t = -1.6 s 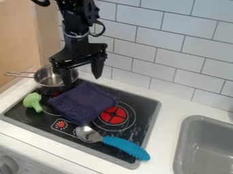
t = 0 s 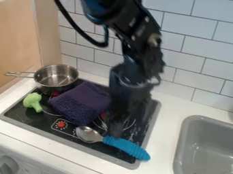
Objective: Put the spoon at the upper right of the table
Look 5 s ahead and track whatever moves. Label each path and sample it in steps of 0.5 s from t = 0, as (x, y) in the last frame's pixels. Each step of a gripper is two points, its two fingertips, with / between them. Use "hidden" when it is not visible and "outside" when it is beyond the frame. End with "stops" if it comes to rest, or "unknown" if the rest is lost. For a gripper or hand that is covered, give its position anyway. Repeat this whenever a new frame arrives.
spoon with blue handle: (113, 142) (113, 142) (113, 142) (118, 138) (119, 133) (118, 128) (117, 123) (138, 100) (149, 96) (151, 102) (153, 104)
black robot gripper: (117, 138)/(133, 118) (119, 149)/(135, 128) (121, 160)/(137, 137) (127, 155)/(133, 143) (127, 152)/(132, 142) (126, 149)/(131, 138) (125, 146)/(130, 135) (147, 117)/(151, 108) (156, 110)/(161, 103) (159, 116)/(163, 108) (161, 120)/(169, 108)

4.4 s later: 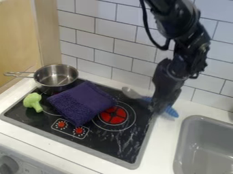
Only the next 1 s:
black robot gripper: (158, 114)/(162, 107) (161, 119)/(167, 109) (158, 118)/(170, 102)

